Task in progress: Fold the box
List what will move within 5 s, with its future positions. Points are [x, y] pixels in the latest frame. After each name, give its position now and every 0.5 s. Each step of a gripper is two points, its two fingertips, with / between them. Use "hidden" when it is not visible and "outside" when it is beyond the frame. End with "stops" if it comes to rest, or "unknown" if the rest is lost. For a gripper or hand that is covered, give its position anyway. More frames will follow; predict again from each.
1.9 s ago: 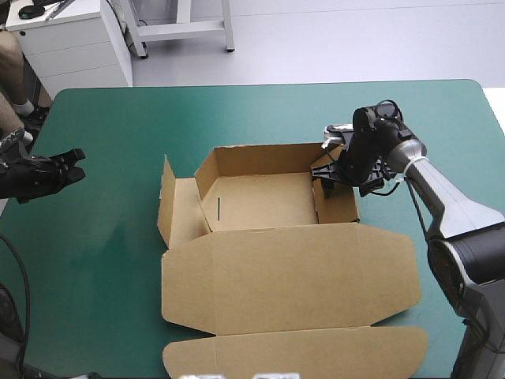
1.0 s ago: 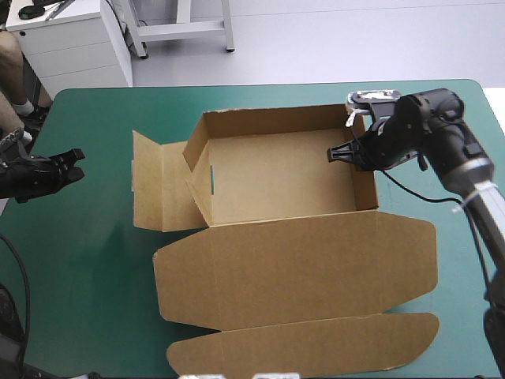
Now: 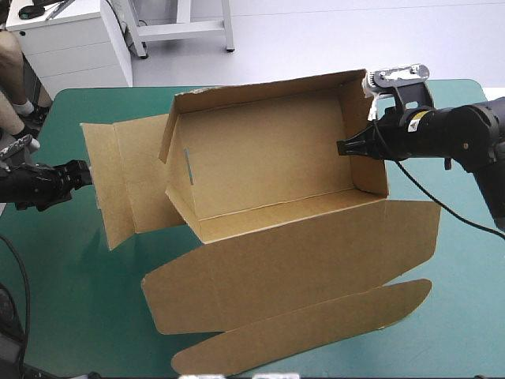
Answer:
brown cardboard box: [267, 213] [268, 209] [290, 216] [293, 219] [296, 221] [294, 221] [291, 224] [298, 226] [305, 218] [297, 225] [279, 261]
left gripper: [99, 171]/[98, 180] [143, 177]/[142, 186] [198, 148]/[198, 158] [210, 145]/[209, 152] [221, 141]/[221, 147] [232, 144]/[231, 151] [227, 147]/[225, 154] [232, 146]/[230, 163] [220, 152]/[227, 160] [215, 155]/[222, 157] [210, 178]/[218, 179]
right gripper: [354, 151]/[364, 149] [347, 145]/[356, 143] [357, 139]/[365, 138] [358, 141]/[367, 140] [360, 143]/[369, 142] [357, 146]/[366, 145] [351, 149]/[360, 148] [355, 148]/[363, 146] [363, 144]/[372, 142] [357, 149]/[365, 148] [340, 185]/[348, 184]

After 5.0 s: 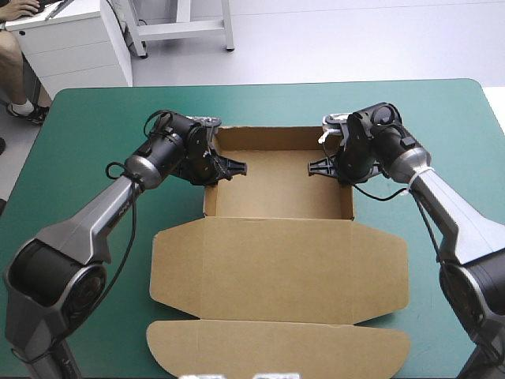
brown cardboard box: [279, 261] [277, 264] [277, 265] [275, 264] [274, 263] [274, 263] [274, 263] [274, 263] [278, 260] [337, 212] [406, 179]
left gripper: [210, 178]/[218, 178] [212, 189]/[219, 190] [211, 196]/[219, 197] [189, 187]/[221, 194] [175, 144]/[223, 149] [149, 147]/[193, 163] [117, 238]/[134, 272] [99, 293]/[111, 339] [101, 301]/[114, 346] stops
right gripper: [340, 185]/[348, 184] [340, 194]/[347, 193] [338, 199]/[346, 198] [325, 188]/[362, 186] [330, 151]/[378, 148] [340, 145]/[395, 142] [332, 171]/[379, 169] [321, 190]/[356, 191] [332, 200]/[358, 200] [401, 157]/[417, 158] [475, 127]/[484, 129]

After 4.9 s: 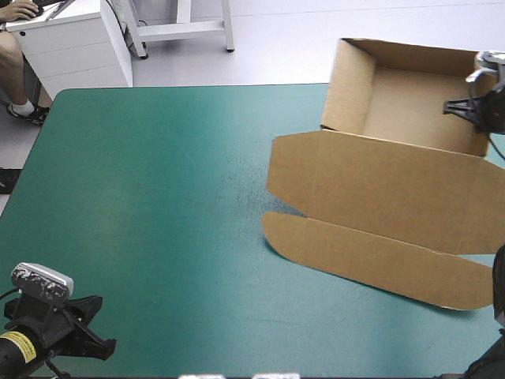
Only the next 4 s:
brown cardboard box: [401, 176] [438, 198] [441, 201] stops
left gripper: [102, 298]/[115, 343] [95, 295]/[110, 340] [92, 295]/[109, 339] [83, 292]/[104, 333] [76, 289]/[99, 330] [69, 292]/[91, 340] [66, 296]/[87, 351] [69, 297]/[90, 352] [70, 298]/[92, 353]
right gripper: [475, 127]/[484, 129] outside outside outside [446, 153]/[466, 150] [402, 239]/[421, 199] [404, 303]/[425, 248] [405, 327]/[429, 269] [406, 341]/[432, 281]

